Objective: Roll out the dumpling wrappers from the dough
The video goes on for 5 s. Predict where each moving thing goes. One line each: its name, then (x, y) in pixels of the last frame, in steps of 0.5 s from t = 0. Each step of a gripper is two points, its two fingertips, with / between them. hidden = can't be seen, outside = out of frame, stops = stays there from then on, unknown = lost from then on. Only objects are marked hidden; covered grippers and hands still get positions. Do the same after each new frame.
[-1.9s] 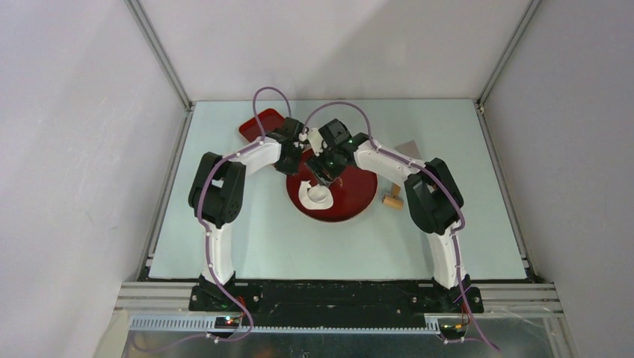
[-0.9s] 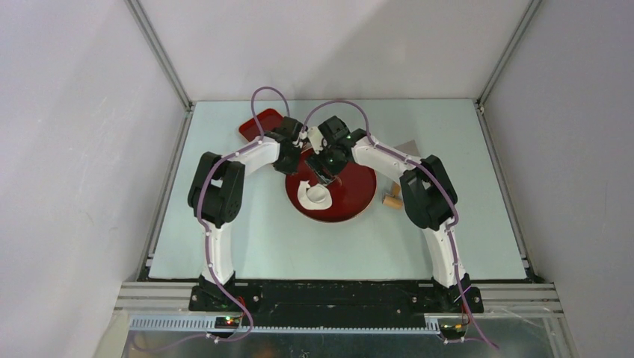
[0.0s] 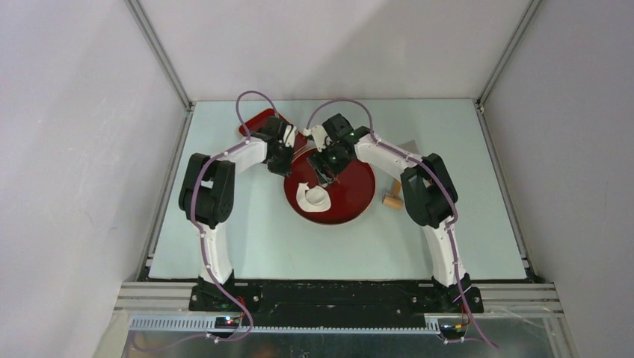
metal ring cutter: (326, 177) (322, 180) (322, 179) (323, 179) (323, 178) (333, 178) (341, 178) (338, 181) (335, 183) (334, 186) (336, 189)
right gripper: (323, 183)/(331, 179) (319, 186)/(327, 183) (319, 185)/(327, 182) (320, 185)/(328, 182) (320, 184)/(328, 181) (329, 184)/(336, 181) (336, 184)/(343, 181) (333, 186)/(340, 183) (330, 188)/(338, 185) (329, 190)/(337, 187) (331, 194)/(338, 190)

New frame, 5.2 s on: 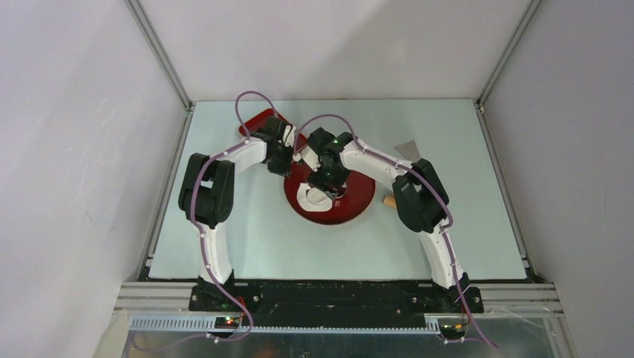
metal ring cutter: (337, 190) (350, 200) (342, 192) (338, 190) (337, 193) (340, 192) (342, 192) (349, 177) (345, 174) (324, 179) (315, 185)
right gripper: (332, 195)/(339, 191) (344, 204)/(349, 199) (336, 197)/(342, 193) (332, 195)/(339, 190) (330, 198)/(338, 193) (332, 197)/(340, 192) (335, 196)/(342, 191) (341, 184)/(347, 179) (339, 180)/(346, 176) (319, 185)/(326, 181) (310, 191)/(317, 187)

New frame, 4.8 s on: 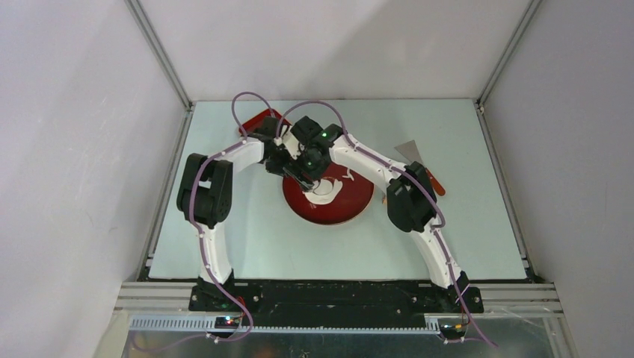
white dough: (323, 191) (328, 195) (332, 199) stops
metal ring cutter: (312, 182) (318, 188) (324, 195) (330, 202) (340, 194) (348, 191) stops
right gripper: (307, 188)/(314, 184) (314, 195)/(321, 190) (320, 202)/(327, 197) (327, 208)/(334, 204) (338, 202)/(345, 197) (345, 198)/(351, 193) stops

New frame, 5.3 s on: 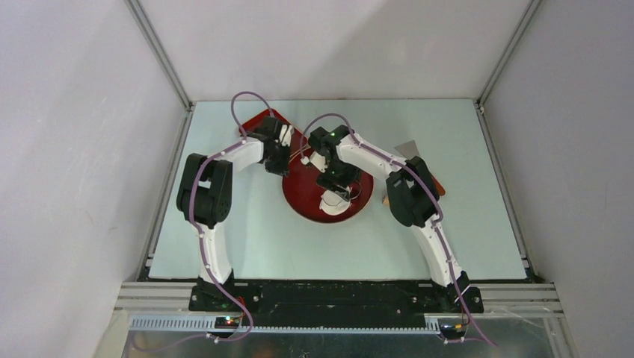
white dough: (335, 202) (338, 191) (342, 183) (343, 186) stops
metal ring cutter: (351, 191) (346, 174) (331, 163) (341, 159) (349, 158) (357, 167) (356, 171) stops
right gripper: (345, 197)/(351, 192) (339, 182)/(346, 178) (328, 170)/(335, 167) (339, 166)/(347, 163) (342, 164)/(349, 161) (348, 172)/(355, 168) (348, 177)/(355, 173) stops

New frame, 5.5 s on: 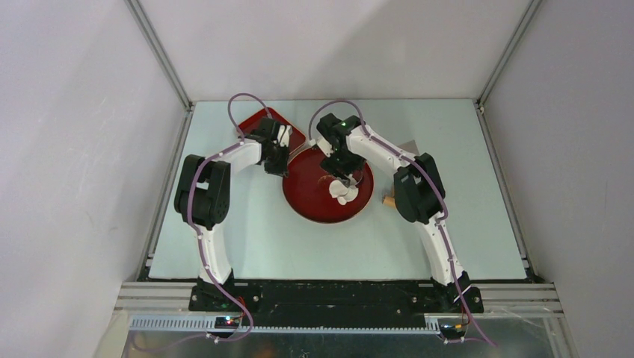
white dough: (344, 191) (344, 191) (344, 191) (344, 190) (347, 185) (352, 179) stops
metal ring cutter: (355, 176) (356, 174) (356, 174) (355, 175) (349, 174) (349, 170) (342, 164) (333, 162) (339, 161) (349, 170) (365, 178)
right gripper: (348, 183)/(355, 179) (349, 181)/(356, 177) (349, 181)/(356, 177) (348, 182)/(355, 178) (345, 180)/(352, 176) (346, 176)/(353, 172) (339, 169)/(346, 166) (330, 168)/(337, 165) (337, 168)/(344, 165) (346, 176)/(353, 172) (355, 184)/(361, 179)

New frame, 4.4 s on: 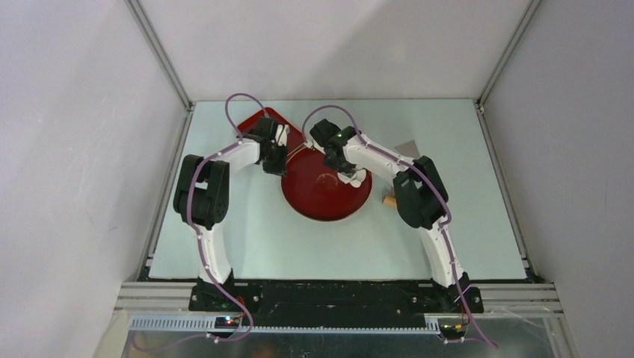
white dough: (352, 175) (354, 176) (354, 177) (355, 179) (354, 178) (354, 179) (354, 180) (351, 182) (347, 184) stops
metal ring cutter: (347, 169) (364, 177) (365, 183) (365, 188) (359, 182) (359, 185) (360, 187) (346, 192) (327, 197) (324, 200) (338, 200)
right gripper: (345, 175)/(352, 171) (355, 184)/(360, 179) (356, 189)/(362, 184) (357, 193)/(363, 188) (351, 187)/(358, 182) (351, 190)/(358, 185) (353, 191)/(360, 185) (341, 193)/(349, 190) (324, 197)/(331, 194) (321, 200)/(329, 197) (333, 201)/(341, 196)

